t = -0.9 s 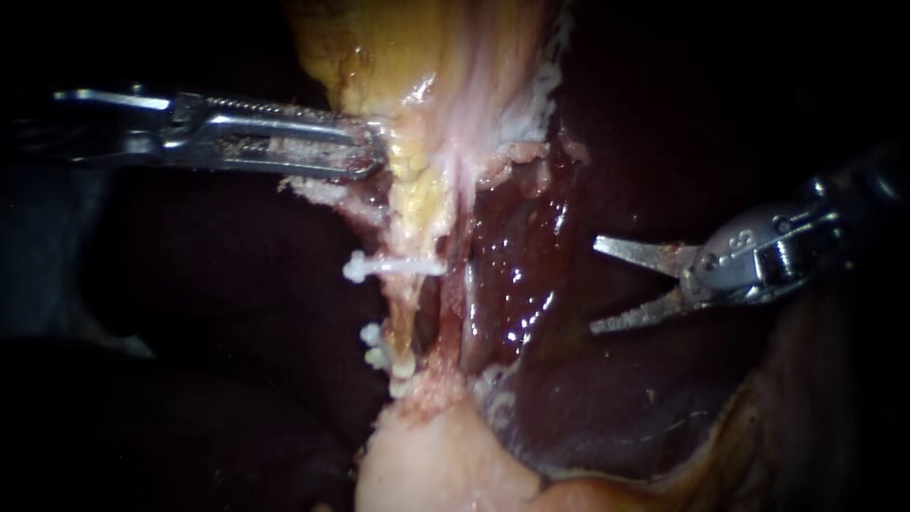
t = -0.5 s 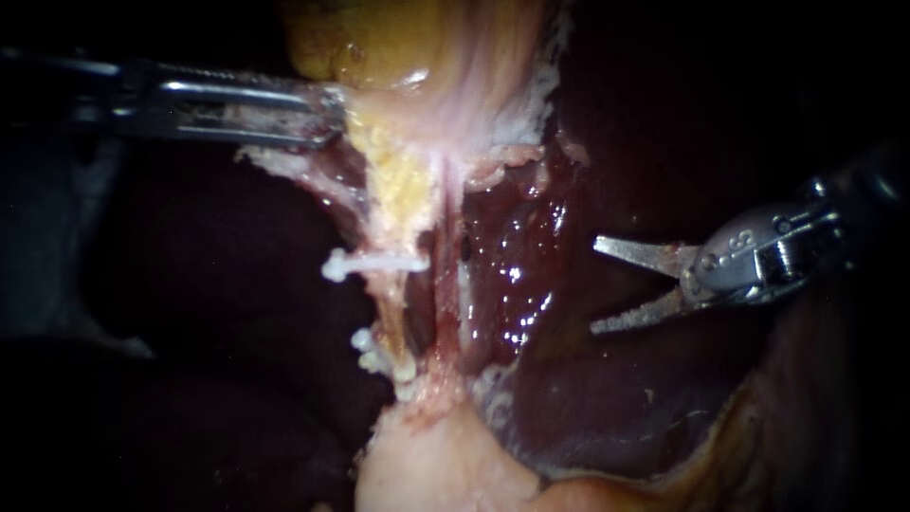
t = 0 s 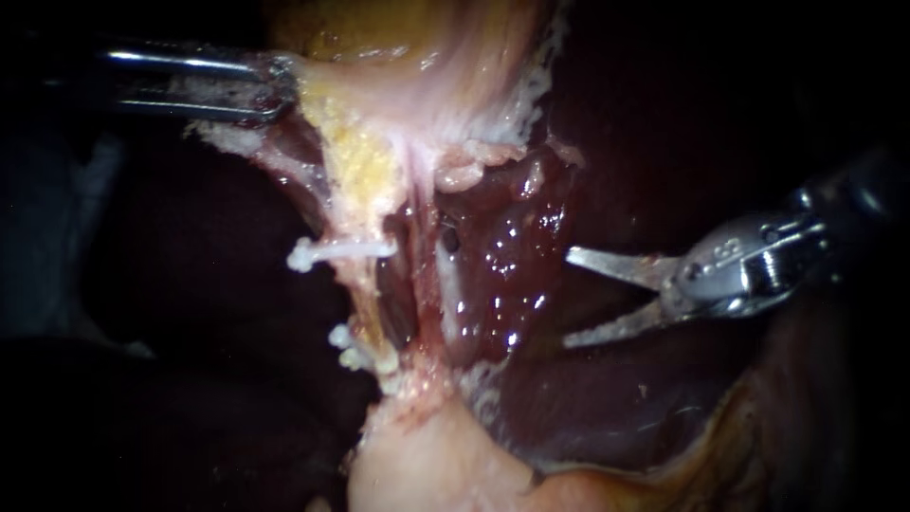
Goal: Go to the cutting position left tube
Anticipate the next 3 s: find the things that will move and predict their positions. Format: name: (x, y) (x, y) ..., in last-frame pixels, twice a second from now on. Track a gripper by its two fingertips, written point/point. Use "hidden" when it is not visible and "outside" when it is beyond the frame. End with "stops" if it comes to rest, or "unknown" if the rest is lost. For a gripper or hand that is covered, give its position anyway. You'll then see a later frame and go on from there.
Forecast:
tube with white clips: (361, 270) (363, 270) (364, 272) (363, 272) (358, 276) (351, 283) (347, 288)
right gripper: (567, 255)/(563, 341) (427, 300)/(421, 390) (402, 277)/(394, 356) (380, 271)/(376, 349) (313, 276)/(306, 351) (275, 287)/(266, 362) (262, 293)/(252, 372)

